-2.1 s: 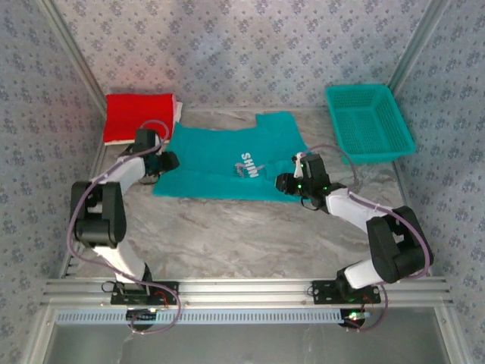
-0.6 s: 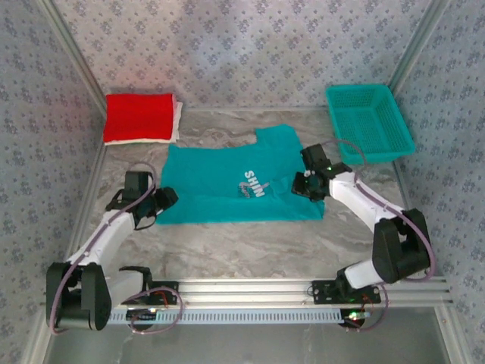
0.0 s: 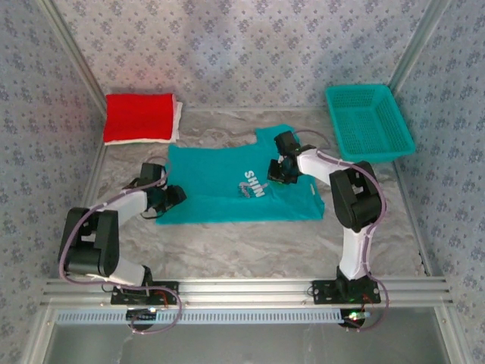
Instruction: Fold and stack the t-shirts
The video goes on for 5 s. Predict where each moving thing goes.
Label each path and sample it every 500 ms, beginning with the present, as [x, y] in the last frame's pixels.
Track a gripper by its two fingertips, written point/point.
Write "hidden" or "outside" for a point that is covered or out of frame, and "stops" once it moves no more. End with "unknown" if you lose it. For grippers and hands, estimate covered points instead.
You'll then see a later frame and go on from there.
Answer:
teal t-shirt: [242, 180] [242, 180] [242, 180] [244, 181] [245, 189] [245, 199] stops
robot's left gripper: [174, 203]/[183, 197] [174, 199]/[183, 193] [175, 197]/[183, 192] [178, 194]/[186, 189] [180, 216]/[187, 210] [158, 170]/[169, 163] [159, 164]/[170, 159] [163, 167]/[170, 164] [168, 166]/[168, 166] [168, 160]/[168, 160] [171, 164]/[171, 164]
robot's right gripper: [271, 178]/[277, 179] [264, 170]/[270, 172] [290, 173]/[297, 175] [289, 193]/[296, 194] [297, 210]/[304, 211] [292, 154]/[304, 157] [286, 137]/[298, 138] [285, 144]/[296, 146] [280, 133]/[290, 135] [280, 131]/[291, 132] [283, 136]/[290, 136]

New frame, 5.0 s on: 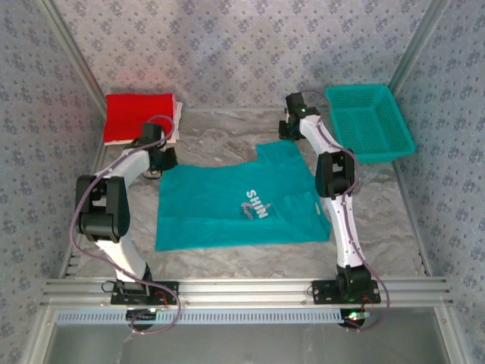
robot's left gripper: [171, 163]/[171, 163] [170, 162]/[170, 162] [169, 161]/[169, 161] [169, 159]/[169, 159] [169, 159]/[169, 159] [169, 161]/[169, 161] [166, 163]/[166, 163] [163, 163]/[163, 163] [158, 168]/[158, 168] [156, 174]/[156, 174] [155, 181]/[155, 181]
robot's right gripper: [283, 136]/[290, 136] [286, 138]/[287, 138] [290, 137]/[290, 137] [284, 134]/[295, 135] [284, 141]/[289, 142] [285, 141]/[286, 141] [290, 128]/[291, 128] [296, 133]/[296, 133] [302, 142]/[303, 142] [306, 154]/[307, 154] [307, 162]/[308, 162]

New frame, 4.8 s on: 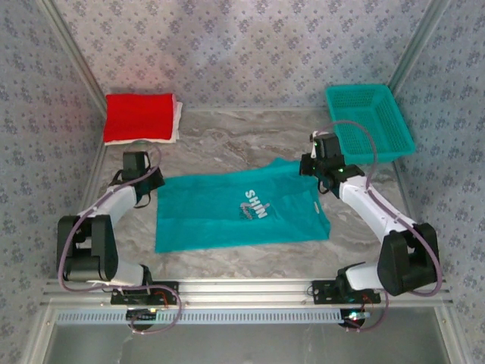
robot's left gripper: [156, 177]/[156, 177] [155, 185]/[155, 185] [150, 208]/[157, 205] [170, 186]/[178, 184] [171, 191]/[181, 188] [170, 196]/[180, 193] [167, 196]/[177, 193] [166, 201]/[176, 199] [169, 185]/[179, 183] [172, 190]/[180, 186] [166, 201]/[174, 197]
robot's right gripper: [307, 160]/[308, 160] [308, 168]/[308, 168] [308, 190]/[318, 191] [283, 172]/[294, 173] [272, 173]/[283, 173] [275, 179]/[277, 179] [274, 180]/[275, 180] [271, 212]/[274, 211] [280, 195]/[288, 196] [291, 179]/[297, 180] [291, 173]/[297, 174]

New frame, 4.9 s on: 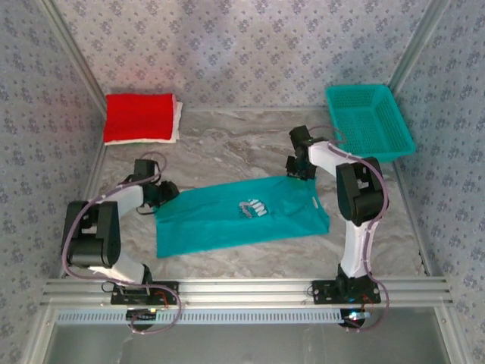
teal t-shirt: [242, 214] [243, 213] [242, 212] [241, 212] [239, 205] [236, 198] stops
robot's left gripper: [167, 198]/[175, 193] [160, 205]/[169, 200] [169, 201]/[178, 196] [167, 207]/[175, 202] [164, 219]/[172, 213] [168, 218]/[176, 212] [170, 218]/[179, 212] [171, 217]/[180, 212] [171, 216]/[180, 210] [170, 210]/[179, 204] [172, 194]/[181, 190]
robot's right gripper: [293, 176]/[299, 177] [291, 161]/[299, 163] [291, 194]/[299, 196] [287, 195]/[295, 197] [279, 160]/[288, 162] [279, 171]/[287, 176] [272, 170]/[279, 175] [274, 175]/[274, 175] [275, 172]/[276, 172] [273, 177]/[278, 180] [288, 164]/[293, 167]

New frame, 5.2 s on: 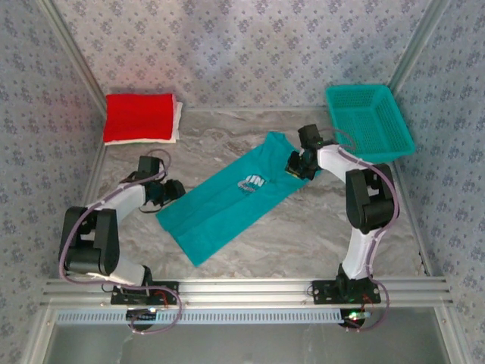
teal t-shirt: [235, 198] [233, 193] [233, 189] [233, 188] [233, 188] [233, 188] [233, 188] [233, 188] [232, 189] [231, 192] [231, 193]
robot's left gripper: [174, 197]/[182, 192] [175, 216]/[183, 211] [178, 222]/[187, 217] [190, 194]/[197, 191] [201, 193]/[209, 191] [202, 197]/[209, 195] [202, 197]/[209, 195] [202, 196]/[209, 194] [201, 198]/[208, 195] [199, 205]/[206, 202] [201, 208]/[208, 205]
robot's right gripper: [289, 171]/[294, 174] [283, 169]/[287, 171] [270, 142]/[275, 145] [265, 128]/[271, 131] [258, 126]/[267, 131] [253, 128]/[261, 131] [256, 128]/[256, 128] [261, 123]/[261, 124] [259, 119]/[265, 123] [250, 128]/[257, 132] [243, 133]/[250, 136]

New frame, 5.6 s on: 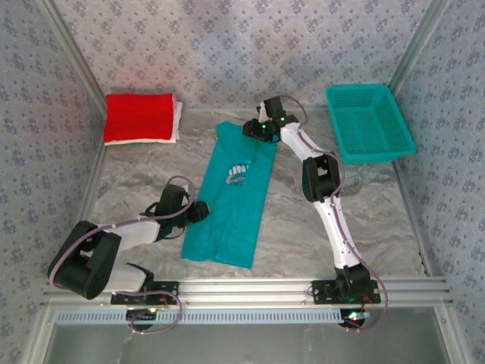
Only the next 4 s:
robot's right gripper: [244, 132]/[252, 135] [240, 138]/[241, 138] [240, 131]/[248, 133] [241, 138]/[249, 139] [242, 135]/[243, 135] [246, 133]/[246, 133] [253, 131]/[254, 131] [259, 140]/[260, 140] [260, 132]/[261, 132]

